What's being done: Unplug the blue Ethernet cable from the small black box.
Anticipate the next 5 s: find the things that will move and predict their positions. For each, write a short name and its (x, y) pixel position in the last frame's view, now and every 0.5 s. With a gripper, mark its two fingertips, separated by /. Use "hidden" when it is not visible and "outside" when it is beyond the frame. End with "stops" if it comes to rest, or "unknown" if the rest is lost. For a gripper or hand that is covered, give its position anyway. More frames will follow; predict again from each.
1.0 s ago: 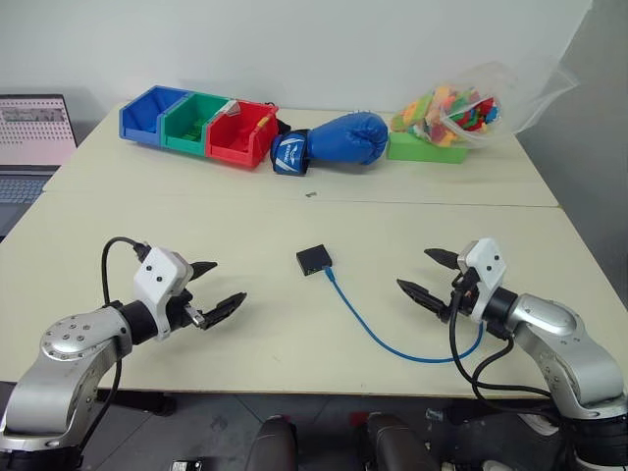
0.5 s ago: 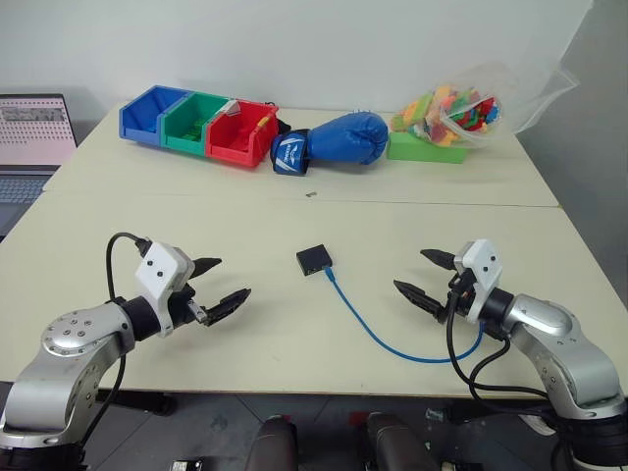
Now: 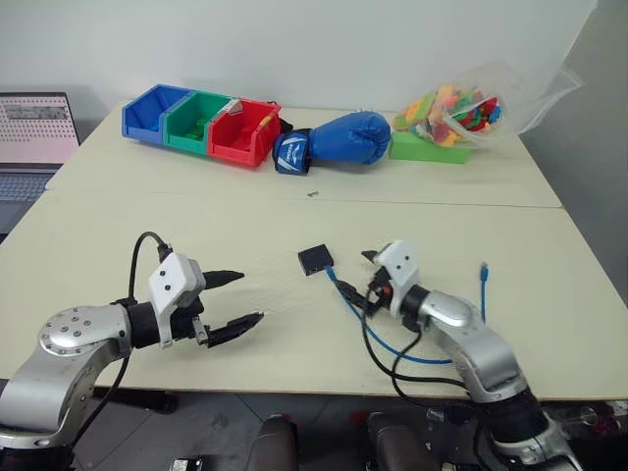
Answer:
small black box: (314, 260) (314, 260) (317, 263) (304, 276) (292, 291) (286, 287) (285, 294) (284, 309) (286, 310) (286, 312) (285, 322)
blue Ethernet cable: (410, 322) (410, 322) (418, 320) (426, 310) (426, 307) (425, 302) (426, 305) (426, 315) (425, 316) (425, 318) (429, 327)
left gripper: (244, 275)/(264, 314) (245, 276)/(263, 315) (239, 282)/(259, 313) (271, 277)/(285, 299) (296, 282)/(307, 301) (292, 290)/(303, 299) (292, 298)/(299, 308) (289, 310)/(295, 325) (290, 311)/(296, 327) (290, 313)/(296, 329) (289, 321)/(293, 338)
right gripper: (361, 253)/(334, 281) (345, 269)/(319, 286) (341, 269)/(334, 275) (329, 265)/(328, 272) (317, 271)/(318, 280) (312, 267)/(314, 277) (317, 272)/(320, 306) (315, 282)/(312, 307) (307, 290)/(304, 313) (306, 301)/(305, 309) (318, 310)/(317, 318)

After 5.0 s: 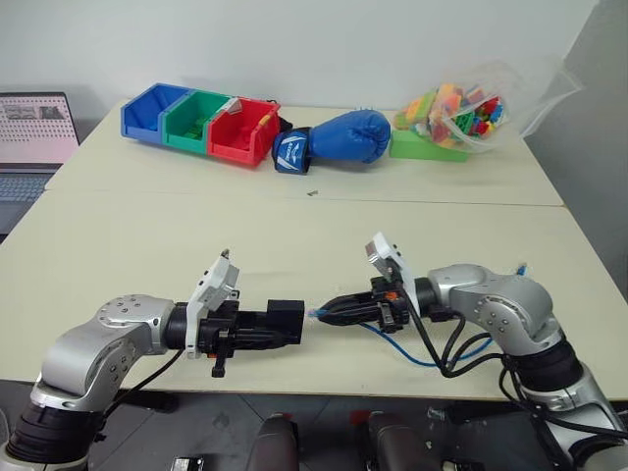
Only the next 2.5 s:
small black box: (285, 322) (258, 295) (268, 280) (248, 259) (226, 242) (205, 224)
blue Ethernet cable: (429, 327) (444, 286) (454, 276) stops
left gripper: (289, 321)/(293, 338) (267, 297)/(273, 309) (275, 281)/(282, 292) (247, 270)/(262, 280) (215, 263)/(239, 273) (184, 257)/(217, 265)
right gripper: (318, 310)/(317, 318) (347, 222)/(346, 227) (360, 214)/(357, 219) (353, 218)/(343, 232) (341, 223)/(327, 247) (330, 228)/(312, 261)

